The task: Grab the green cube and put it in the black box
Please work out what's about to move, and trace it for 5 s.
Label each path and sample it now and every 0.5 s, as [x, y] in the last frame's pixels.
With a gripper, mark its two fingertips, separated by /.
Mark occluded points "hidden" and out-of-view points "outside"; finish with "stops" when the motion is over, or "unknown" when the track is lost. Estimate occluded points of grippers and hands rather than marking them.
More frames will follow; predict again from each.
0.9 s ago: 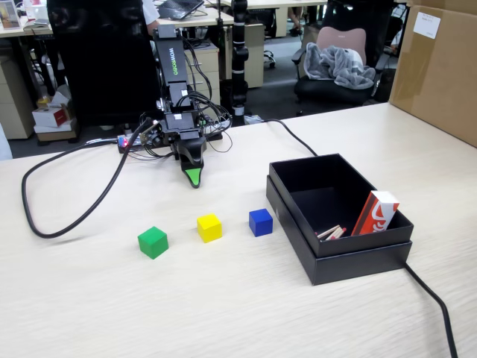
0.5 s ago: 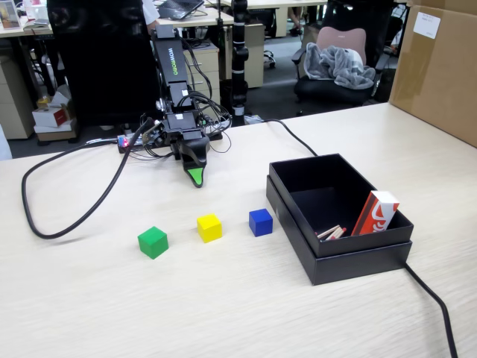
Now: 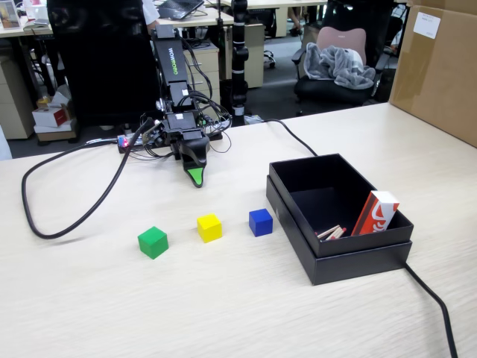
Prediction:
green cube: [153, 242] [153, 242] [153, 242] [153, 242] [153, 242] [152, 240] [166, 220] [244, 144] [273, 148] [288, 172] [304, 197]
black robot gripper: [199, 186]/[200, 166] [195, 166]/[200, 157] [163, 176]/[173, 175] [144, 195]/[158, 201] [145, 224]/[163, 236] [146, 235]/[157, 246] [162, 217]/[170, 226] [236, 147]/[251, 146] [263, 142]/[283, 138] [277, 155]/[303, 148] [292, 167]/[323, 158]

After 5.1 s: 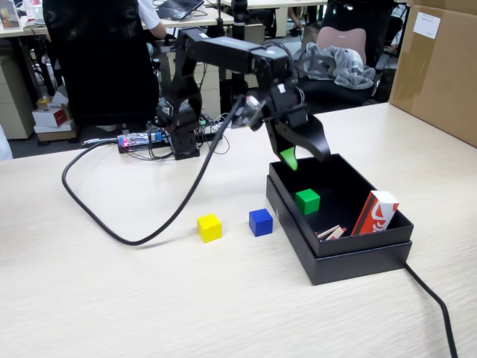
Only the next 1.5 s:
black robot gripper: [294, 169]/[327, 160] [225, 152]/[236, 139] [194, 165]/[195, 155] [192, 184]/[192, 168]

